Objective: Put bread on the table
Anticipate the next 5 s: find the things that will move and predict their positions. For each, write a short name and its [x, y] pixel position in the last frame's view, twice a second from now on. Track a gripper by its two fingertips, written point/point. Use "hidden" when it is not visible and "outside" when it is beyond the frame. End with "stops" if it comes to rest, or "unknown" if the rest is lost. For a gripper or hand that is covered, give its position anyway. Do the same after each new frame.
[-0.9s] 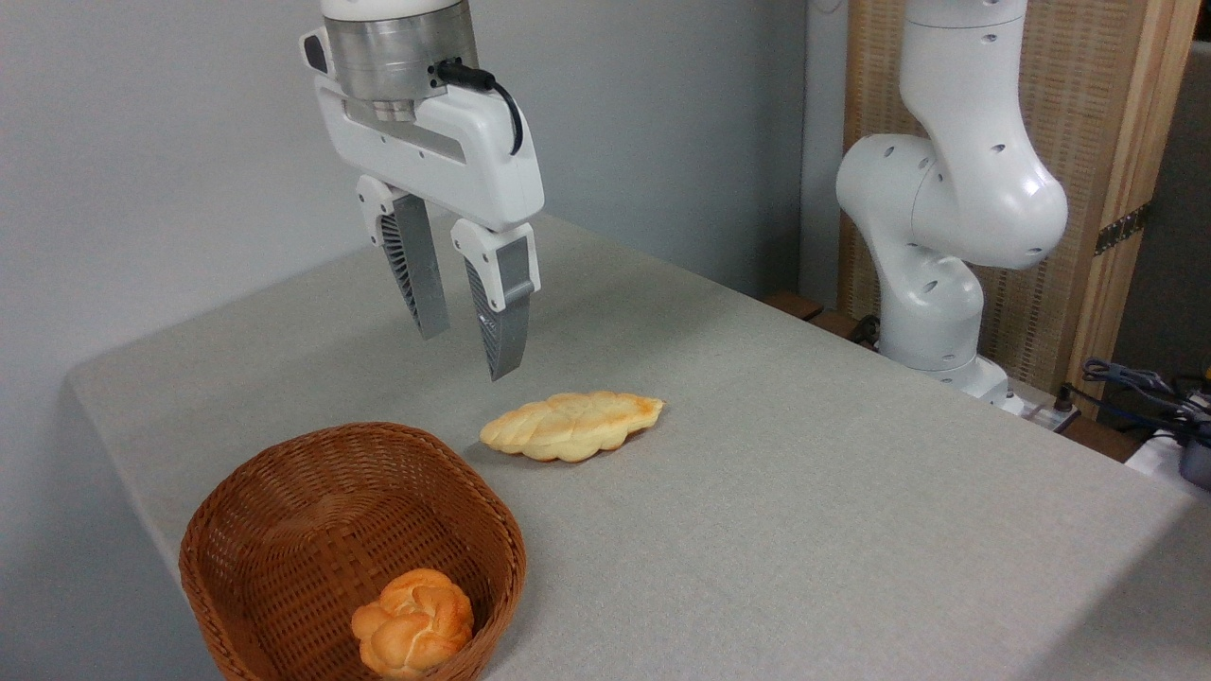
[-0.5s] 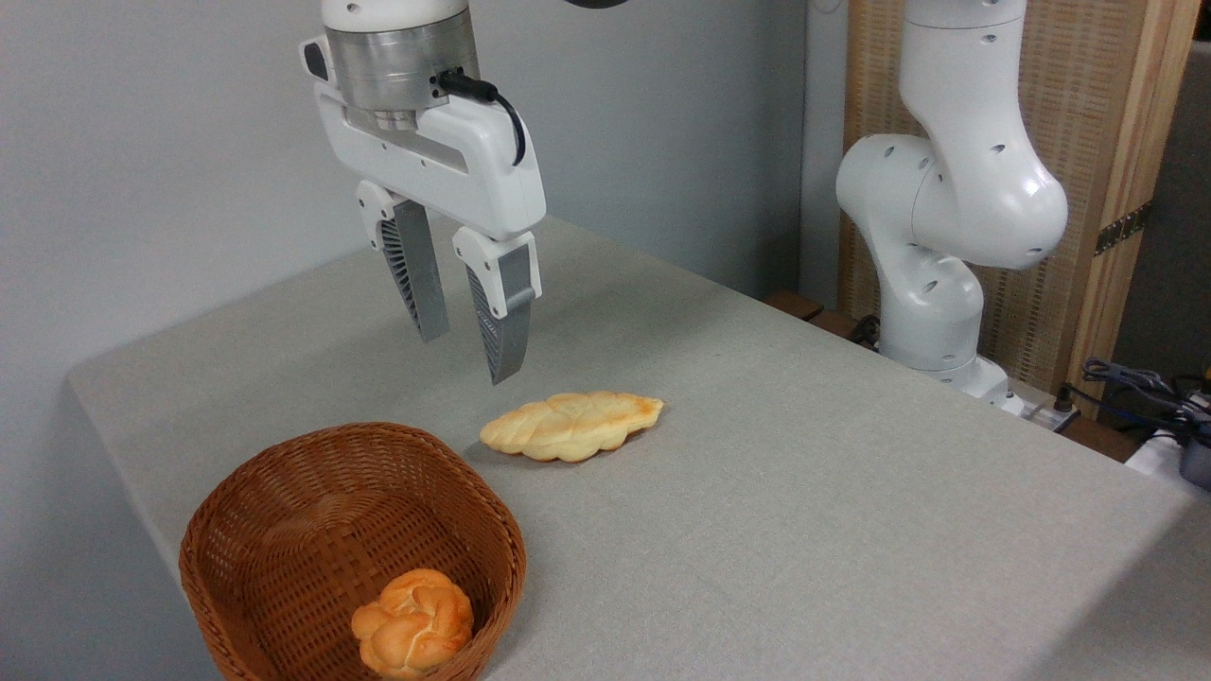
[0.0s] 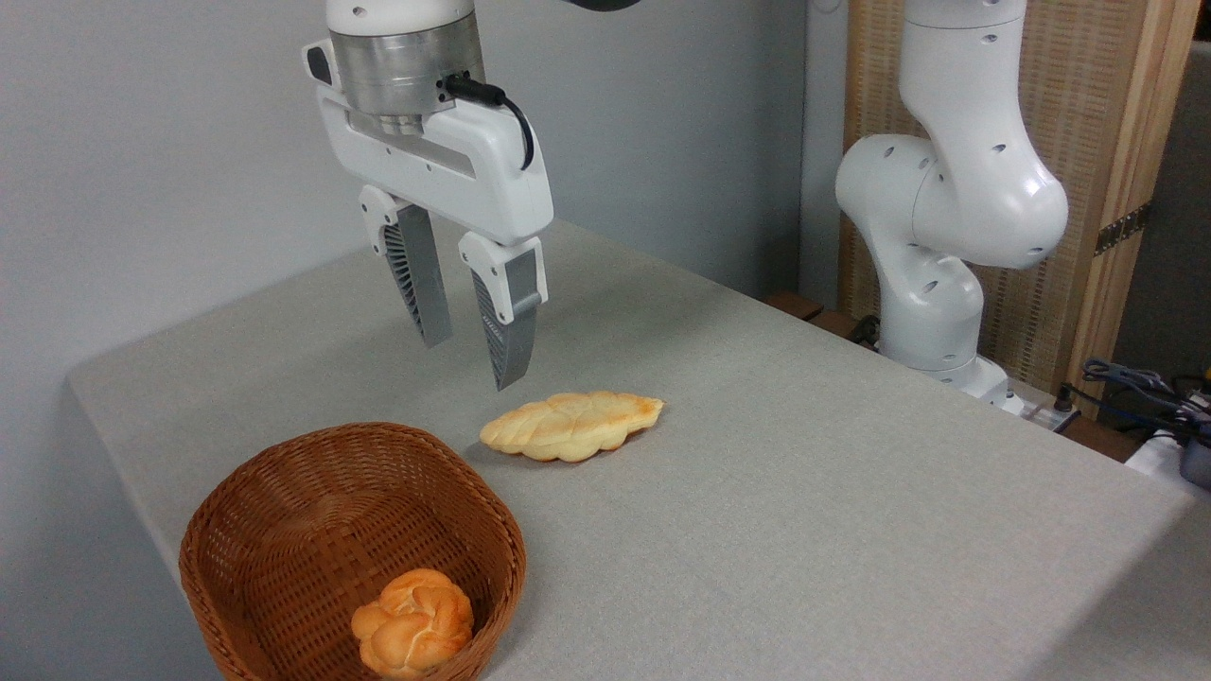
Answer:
round knotted bread roll: [412, 624] [412, 624] [412, 624] [411, 626] [408, 623] [404, 622] [373, 607] [365, 557] [483, 460] [601, 440] [657, 460]
robot gripper: [437, 342]/[511, 384] [391, 400]/[464, 454] [398, 496]/[444, 562] [424, 580]/[447, 637] [426, 595]/[442, 642] [426, 596]/[435, 632] [394, 576]/[403, 604] [384, 523]/[396, 549] [496, 432]/[509, 456] [605, 411]/[610, 437] [637, 414]/[630, 460]

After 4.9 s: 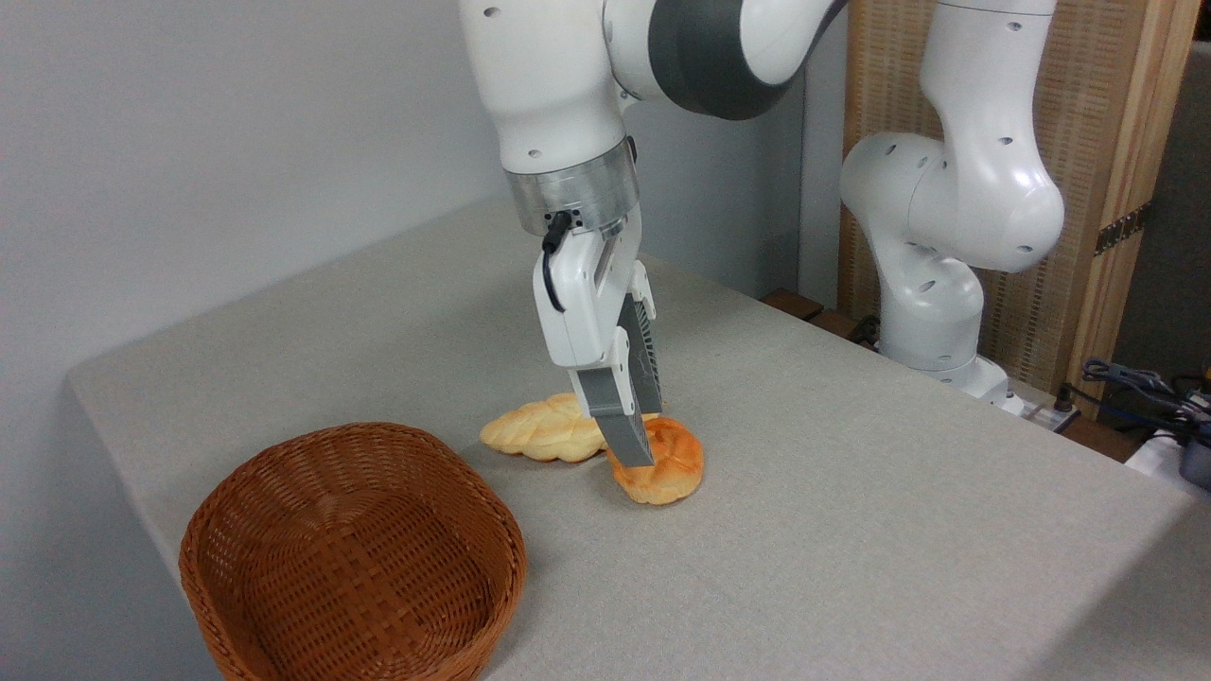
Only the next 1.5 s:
robot gripper: [649, 420]/[638, 465] [590, 388]/[598, 441] [510, 356]/[545, 402] [430, 324]/[493, 363]

